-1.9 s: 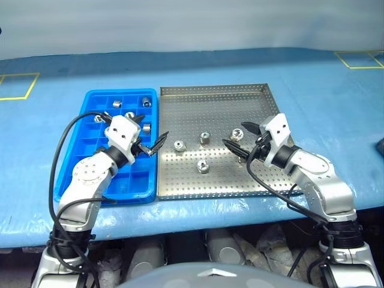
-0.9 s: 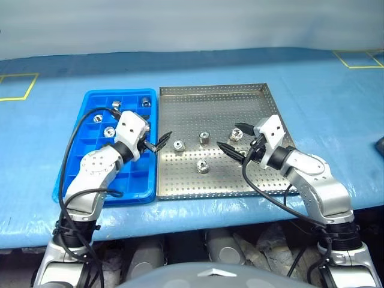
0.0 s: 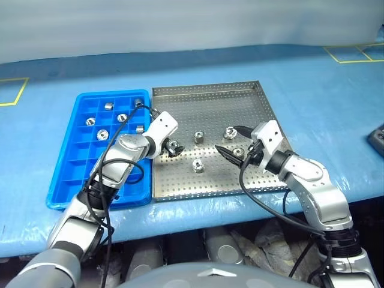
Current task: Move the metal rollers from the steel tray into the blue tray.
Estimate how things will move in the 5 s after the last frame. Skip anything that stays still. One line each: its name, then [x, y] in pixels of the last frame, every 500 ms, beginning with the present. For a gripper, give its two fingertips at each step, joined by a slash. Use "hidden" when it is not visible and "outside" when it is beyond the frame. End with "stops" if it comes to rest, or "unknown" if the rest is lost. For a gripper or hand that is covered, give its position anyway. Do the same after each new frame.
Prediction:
metal roller: [173, 145] [172, 145] [172, 145] [152, 139] [108, 136] [87, 133] [96, 136] [96, 143] [82, 151] [71, 159] [68, 160]
metal roller: [198, 166] [197, 166] [196, 166] [196, 166] hidden hidden hidden [211, 164] [199, 164] [190, 164] [188, 165]
metal roller: [199, 137] [198, 137] [197, 137] [201, 138] [210, 139] [216, 140] [215, 140] [213, 140] [200, 138] [190, 137] [188, 137]
metal roller: [238, 154] [238, 154] [237, 153] [237, 153] hidden hidden hidden hidden hidden [229, 151] [227, 151]
metal roller: [230, 133] [229, 133] [228, 133] [232, 134] [244, 138] [250, 140] [250, 140] [247, 139] [232, 134] [221, 131] [218, 131]
metal roller: hidden hidden hidden hidden hidden [279, 141] [278, 141] [276, 140] [260, 133] [248, 128] [246, 127]
left gripper: [169, 133]/[184, 148] [171, 138]/[183, 148] [172, 140]/[182, 148] [153, 134]/[163, 141] [107, 131]/[118, 135] [85, 128]/[97, 130] [90, 127]/[106, 128] [96, 128]/[120, 131] [154, 137]/[175, 149] [187, 148]/[204, 165] [186, 156]/[198, 168]
right gripper: [215, 145]/[233, 127] [215, 144]/[234, 125] [215, 142]/[235, 124] [208, 145]/[226, 125] [193, 153]/[208, 130] [184, 157]/[196, 133] [185, 157]/[198, 133] [190, 157]/[203, 134] [210, 159]/[226, 139] [221, 160]/[239, 141] [219, 158]/[237, 139]

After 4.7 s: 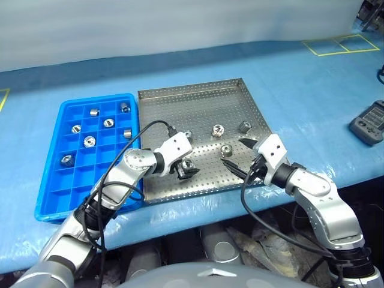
metal roller: [68, 161] [68, 160] [68, 160] [69, 160] [71, 158] [88, 147] [112, 135] [112, 135] hidden [87, 148] [70, 159]
metal roller: [188, 165] [188, 164] [190, 162] [190, 161] [174, 152] [124, 141] [93, 167] hidden hidden [77, 184] [62, 197]
metal roller: [188, 137] [188, 137] [188, 137] [189, 137] [191, 137] [202, 138] hidden hidden [223, 143] [205, 139] [191, 137]
metal roller: [226, 151] [227, 151] [227, 151] [228, 151] [227, 151] hidden hidden hidden hidden [243, 158] [230, 152]
metal roller: [218, 131] [218, 131] [218, 131] [219, 131] [221, 131] [238, 135] [259, 144] [259, 144] [257, 143] [237, 136] [221, 132]
metal roller: [245, 127] [246, 127] [246, 127] [247, 127] [249, 128] [266, 136] [290, 148] [290, 148] [287, 147] [266, 136] [249, 129]
left gripper: [185, 154]/[200, 170] [187, 158]/[196, 167] [187, 157]/[196, 167] [187, 156]/[194, 166] [171, 147]/[180, 157] [118, 137]/[131, 146] [86, 163]/[101, 169] [102, 139]/[122, 145] [132, 115]/[153, 124] [184, 128]/[198, 139] [185, 133]/[197, 143]
right gripper: [220, 158]/[238, 140] [218, 157]/[236, 138] [218, 156]/[235, 137] [216, 155]/[234, 136] [211, 156]/[228, 135] [194, 162]/[205, 139] [182, 170]/[189, 145] [188, 165]/[196, 140] [197, 159]/[209, 136] [209, 163]/[224, 142] [209, 161]/[226, 140]

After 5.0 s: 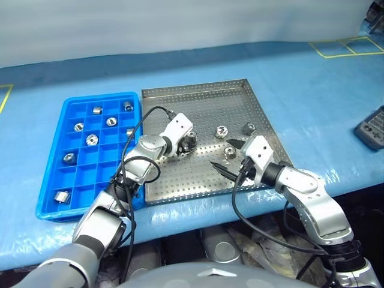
metal roller: [70, 159] [69, 160] [68, 160] [68, 160] [67, 161] hidden hidden hidden [97, 143] [90, 146] [89, 147]
metal roller: [62, 197] [61, 198] [61, 199] [61, 199] [60, 199] hidden hidden hidden [85, 177] [79, 181] [78, 182]
metal roller: [191, 137] [190, 137] [189, 135] [188, 134] [184, 135] [124, 130] [105, 144] [108, 152] [111, 158] [106, 163] [104, 164]
metal roller: [230, 152] [228, 152] [228, 152] [228, 152] [227, 152] [234, 155] hidden hidden [253, 160] [246, 158] [245, 157]
metal roller: [221, 132] [220, 131] [220, 131] [220, 131] [219, 131] [226, 133] hidden [247, 139] [246, 139] [239, 137] [238, 136]
metal roller: [249, 129] [248, 128] [247, 128] [247, 128] [247, 128] [254, 131] [274, 139] [277, 141] hidden [268, 137] [266, 136]
left gripper: [185, 133]/[197, 143] [186, 133]/[197, 142] [186, 132]/[196, 139] [185, 131]/[195, 138] [181, 131]/[191, 139] [120, 127]/[133, 134] [101, 142]/[115, 148] [120, 144]/[136, 154] [167, 133]/[186, 154] [185, 139]/[201, 164] [185, 139]/[201, 164]
right gripper: [209, 161]/[226, 140] [209, 162]/[225, 141] [207, 162]/[223, 141] [206, 162]/[222, 141] [205, 161]/[221, 139] [200, 163]/[214, 140] [194, 163]/[207, 140] [203, 160]/[217, 138] [227, 152]/[245, 133] [231, 160]/[249, 144] [232, 160]/[251, 148]

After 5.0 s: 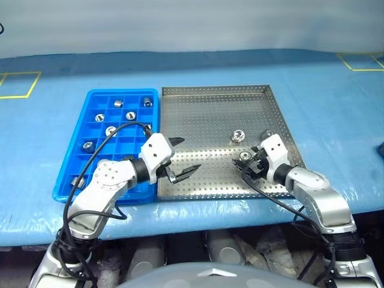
metal roller: [89, 147] [89, 147] [86, 148] [104, 138] [109, 135] [110, 134] [104, 137] [94, 143] [90, 145] stops
metal roller: [78, 182] [78, 182] hidden hidden [97, 167] [97, 167] hidden [82, 177] [78, 181] stops
metal roller: [104, 164] [104, 164] hidden [117, 158] [122, 155] [122, 154] hidden hidden hidden hidden hidden
metal roller: [245, 157] [245, 157] [215, 136] [166, 123] [142, 131] [142, 137] hidden [128, 142] stops
metal roller: [238, 136] [238, 136] hidden hidden [259, 145] [260, 146] [254, 144] [243, 138] stops
metal roller: [266, 136] [266, 136] [266, 135] [285, 145] [291, 149] [292, 151] hidden hidden [271, 137] stops
left gripper: [185, 139]/[201, 164] [183, 139]/[199, 164] [147, 134]/[167, 155] [95, 142]/[124, 158] [88, 149]/[120, 163] [89, 148]/[121, 161] [133, 133]/[159, 150] [175, 125]/[194, 147] [181, 126]/[200, 148] stops
right gripper: [232, 160]/[251, 148] [238, 158]/[250, 150] [206, 139]/[215, 128] [157, 128]/[166, 115] [134, 136]/[141, 123] [133, 134]/[143, 120] [179, 125]/[192, 112] [215, 122]/[232, 112] [223, 131]/[240, 125] [227, 133]/[243, 127] [230, 137]/[244, 130]

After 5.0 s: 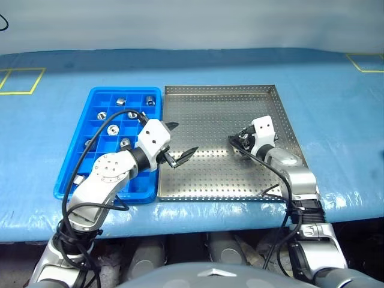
metal roller: [91, 145] [91, 145] [98, 141] [106, 136] [107, 135] [107, 134] [108, 134] [94, 141] [81, 149] [76, 153] [75, 153]
metal roller: [79, 180] [79, 180] [86, 175] [93, 170] [94, 167] [93, 167] hidden hidden [70, 185] [66, 190] [65, 190]
metal roller: hidden hidden hidden [120, 156] [119, 155] [118, 154] [120, 154] hidden hidden [91, 172] [91, 171]
metal roller: [125, 143] [125, 143] [132, 141] [140, 138] [140, 137] hidden [141, 137] hidden hidden [110, 148] [111, 148]
metal roller: [243, 138] [244, 138] [199, 147] [155, 155] [131, 165] [130, 171] [131, 174] [123, 181] hidden hidden hidden
metal roller: [272, 137] [272, 137] [279, 142] [287, 147] [286, 147] [285, 148] [286, 148] hidden hidden [254, 131] [254, 130]
left gripper: [179, 124]/[199, 147] [178, 123]/[198, 146] [132, 144]/[157, 162] [85, 164]/[116, 178] [76, 171]/[108, 182] [78, 167]/[111, 179] [105, 139]/[135, 156] [153, 115]/[176, 134] [175, 115]/[195, 137] [182, 122]/[200, 144] [181, 125]/[200, 147]
right gripper: [230, 137]/[244, 130] [233, 139]/[245, 131] [190, 151]/[199, 139] [147, 164]/[153, 147] [123, 174]/[128, 155] [115, 177]/[122, 151] [146, 136]/[157, 111] [224, 126]/[240, 117] [243, 127]/[259, 123] stops

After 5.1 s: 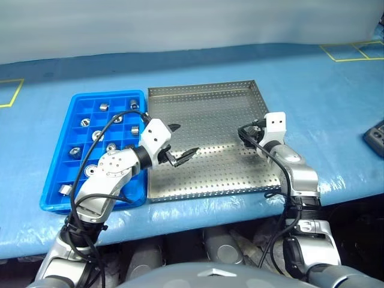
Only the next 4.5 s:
metal roller: [76, 153] [76, 153] [75, 154] [76, 152] [93, 142] [106, 135] [105, 135] [101, 138] [82, 148] [77, 151]
metal roller: [65, 190] [65, 190] [65, 191] [64, 191] hidden [94, 167] hidden hidden [73, 184] [68, 188]
metal roller: [91, 171] [91, 171] [90, 172] [92, 170] [107, 162] [118, 155] [117, 155] [118, 155] hidden hidden
metal roller: [111, 148] [112, 148] [111, 148] [112, 148] [127, 142] [139, 137] [138, 138] [135, 139] [118, 145] [113, 148]
metal roller: hidden hidden hidden [112, 192] [123, 183] [132, 178] [131, 178] [128, 180] [114, 188] [110, 190]
metal roller: [254, 130] [254, 130] [247, 126] [226, 123] [174, 131] [145, 151] [150, 156] [151, 161] [138, 166] hidden
left gripper: [181, 125]/[199, 148] [179, 125]/[198, 148] [176, 127]/[194, 149] [156, 131]/[177, 152] [93, 145]/[123, 162] [91, 155]/[122, 170] [102, 147]/[132, 162] [130, 132]/[157, 148] [158, 121]/[179, 141] [148, 127]/[169, 145]
right gripper: [242, 129]/[256, 122] [247, 130]/[257, 123] [240, 127]/[251, 120] [218, 125]/[231, 118] [167, 136]/[175, 124] [139, 154]/[146, 139] [148, 142]/[158, 125] [173, 130]/[189, 113] [219, 141]/[238, 124] [217, 137]/[235, 120]

